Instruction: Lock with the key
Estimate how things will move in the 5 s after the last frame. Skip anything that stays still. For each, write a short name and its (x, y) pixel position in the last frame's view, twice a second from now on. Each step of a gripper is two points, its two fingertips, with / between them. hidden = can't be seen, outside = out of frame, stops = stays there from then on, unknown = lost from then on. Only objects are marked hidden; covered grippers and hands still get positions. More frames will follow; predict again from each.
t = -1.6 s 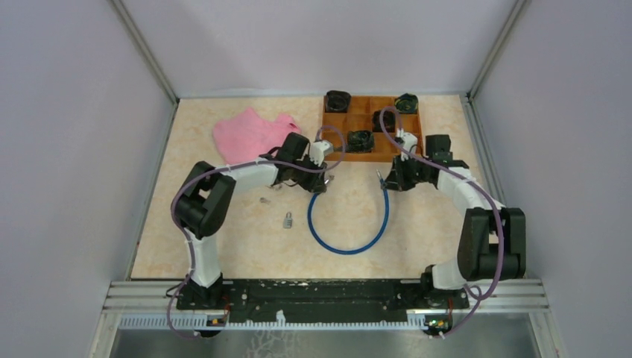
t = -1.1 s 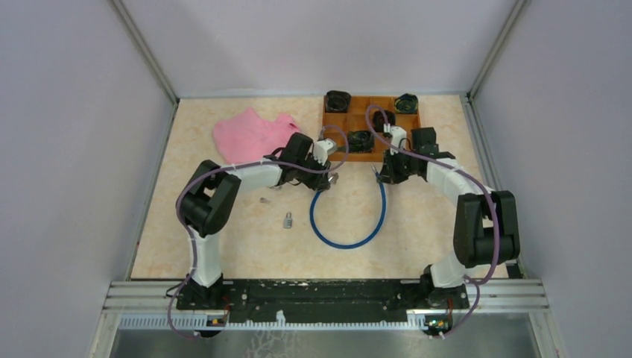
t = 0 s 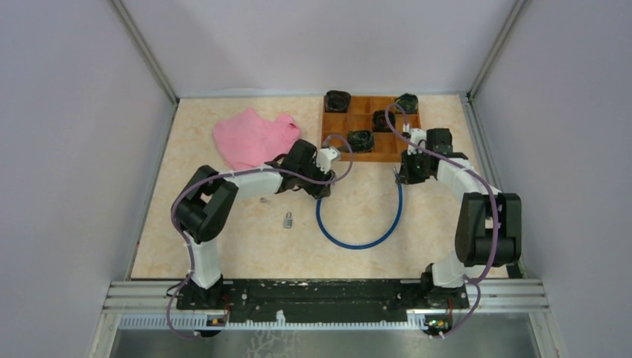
blue cable lock: (359, 210) (361, 208) (363, 207) (358, 212) (347, 210) (339, 210) (336, 210) (335, 211) (334, 214) (336, 215) (340, 215)
bunch of metal keys: hidden hidden (342, 181) (346, 180) (349, 172) (351, 167) (351, 168) hidden hidden hidden hidden
robot's left gripper: (322, 187)/(330, 195) (323, 188)/(330, 197) (330, 192)/(333, 196) (334, 189)/(338, 193) (339, 173)/(342, 177) (338, 171)/(342, 175) (339, 172)/(342, 176) (338, 172)/(342, 176) (338, 176)/(341, 181) stops
robot's right gripper: (398, 181)/(399, 180) (401, 180)/(402, 180) (404, 177)/(405, 177) (390, 181)/(391, 181) (370, 185)/(370, 185) (356, 185)/(356, 184) stops

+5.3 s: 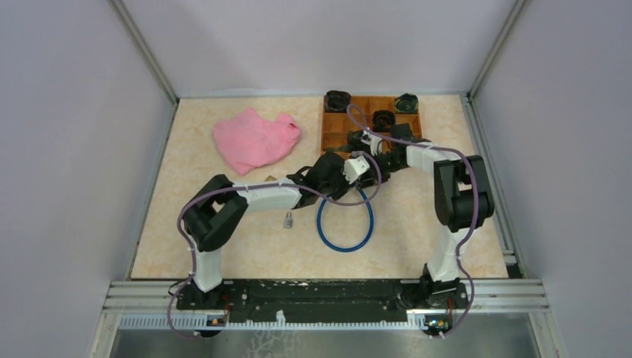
blue cable lock: (345, 215) (346, 211) (346, 209) (345, 206) (345, 206) (344, 205) (340, 204) (340, 199) (341, 190) (342, 181) (344, 186)
bunch of metal keys: hidden hidden (356, 171) (354, 166) (355, 166) (355, 165) (355, 163) (356, 155) (354, 145) (351, 140) (350, 153)
robot's left gripper: (341, 179)/(348, 188) (331, 175)/(343, 188) (335, 180)/(345, 189) (341, 184)/(348, 190) (340, 180)/(348, 187) (344, 178)/(347, 180) (345, 175)/(347, 177) (343, 170)/(345, 172) (344, 160)/(345, 162) (342, 153)/(343, 157) (342, 167)/(342, 172)
robot's right gripper: (358, 187)/(358, 187) (359, 185)/(360, 184) (358, 184)/(358, 183) (357, 180)/(357, 180) (357, 180)/(357, 180) (357, 181)/(357, 181) (353, 182)/(356, 180) (352, 181)/(353, 181) (350, 169)/(351, 169) (350, 161)/(350, 160) (351, 174)/(352, 173)

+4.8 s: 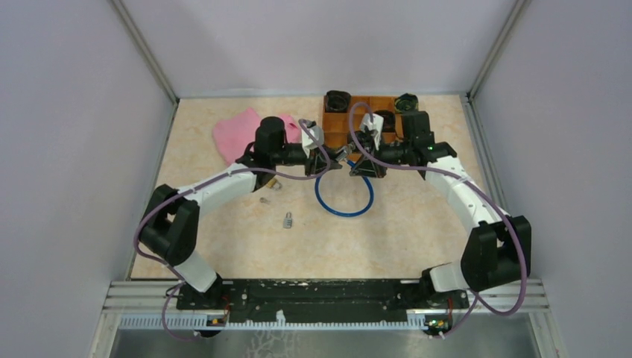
bunch of metal keys: (351, 148) (349, 164) (349, 165) (349, 165) (350, 162) (350, 162) (350, 166) (350, 168) (354, 164) stops
robot's left gripper: (342, 161)/(343, 167) (341, 172)/(341, 179) (342, 179)/(341, 190) (344, 169)/(344, 183) (347, 166)/(348, 172) (348, 166)/(348, 172) (346, 169)/(346, 175) stops
robot's right gripper: (351, 169)/(351, 168) (351, 177)/(351, 175) (353, 174)/(353, 173) (353, 172)/(353, 170) (353, 172)/(353, 171) (350, 174)/(351, 172) (349, 178)/(349, 176) (345, 181)/(346, 173) (358, 185)/(360, 171) (357, 168)/(361, 158) (353, 163)/(357, 157)

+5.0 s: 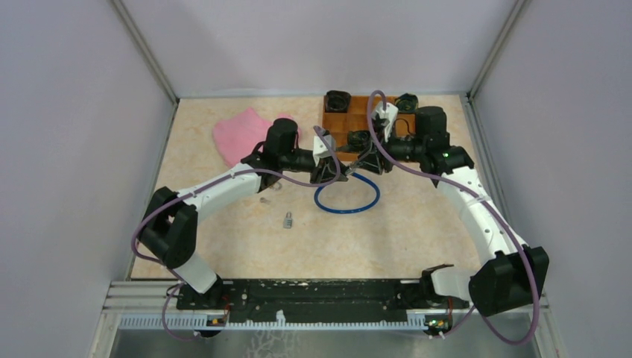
bunch of metal keys: (357, 164) (357, 165) (355, 168) (354, 169) (356, 167) (357, 167) (370, 156) (387, 142) (397, 148) (396, 163) (381, 191)
robot's left gripper: (348, 172)/(348, 179) (348, 173)/(347, 180) (347, 177)/(346, 183) (346, 177)/(345, 183) (346, 176)/(346, 183) (346, 176)/(346, 183) (345, 178)/(345, 184) (345, 178)/(345, 184) (347, 164)/(348, 169) (344, 152)/(346, 154) (337, 169)/(339, 167)
robot's right gripper: (354, 164)/(357, 158) (354, 165)/(355, 163) (354, 166)/(355, 166) (355, 165)/(355, 165) (358, 164)/(358, 164) (359, 165)/(359, 164) (366, 158)/(366, 158) (377, 142)/(377, 142) (402, 137)/(402, 137) (399, 158)/(399, 157) (381, 190)/(382, 190)

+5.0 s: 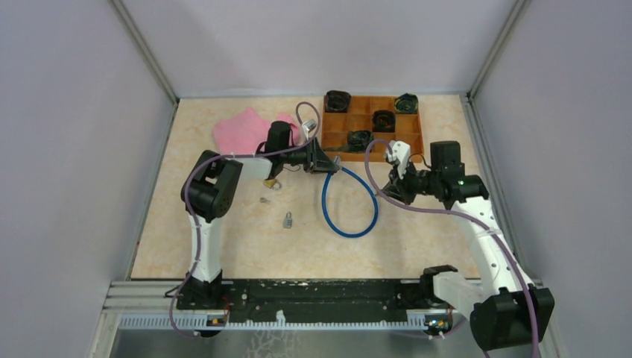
bunch of metal keys: (380, 194) (374, 200) (369, 208) (356, 228) (347, 243) (345, 249) stops
robot's left gripper: (337, 170)/(339, 168) (323, 171)/(331, 169) (301, 121)/(317, 136) (253, 104)/(278, 122) (246, 125)/(270, 144) (254, 130)/(276, 149) (255, 145)/(276, 164) (244, 147)/(268, 161) (230, 136)/(256, 148) (224, 127)/(251, 140) (231, 139)/(256, 154)
robot's right gripper: (381, 191)/(381, 191) (375, 198)/(375, 198) (371, 202)/(371, 202) (353, 222)/(353, 222) (346, 248)/(345, 247) (346, 248)/(346, 244) (356, 234)/(359, 218) (386, 173)/(404, 160) (396, 159)/(425, 147) (400, 149)/(431, 137) (396, 171)/(426, 160)

